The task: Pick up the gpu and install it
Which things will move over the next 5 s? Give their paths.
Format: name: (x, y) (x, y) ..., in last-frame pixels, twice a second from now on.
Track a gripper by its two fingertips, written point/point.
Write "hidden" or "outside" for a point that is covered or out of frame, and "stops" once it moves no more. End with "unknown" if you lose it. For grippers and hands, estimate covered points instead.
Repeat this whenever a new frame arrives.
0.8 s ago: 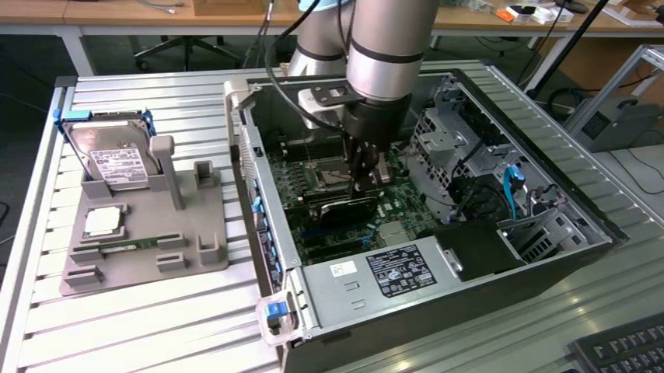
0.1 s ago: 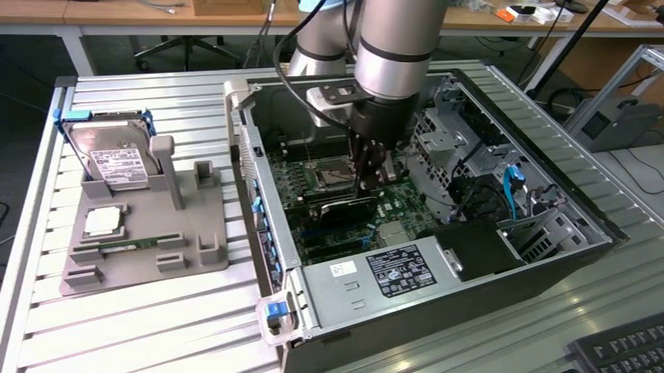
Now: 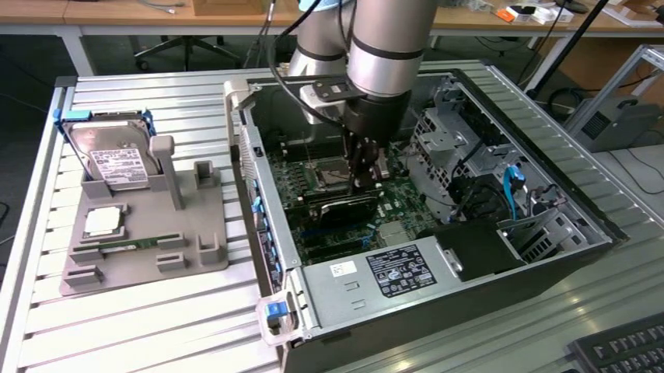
gripper: (357, 191)/(357, 191) (332, 195)/(332, 195) (322, 198)/(322, 198) (321, 200)/(321, 200) (320, 203)/(320, 203) (320, 204)/(320, 205) (321, 205)/(321, 205) (323, 198)/(323, 199) (336, 196)/(336, 196) (350, 193)/(350, 194) (356, 192)/(356, 193)

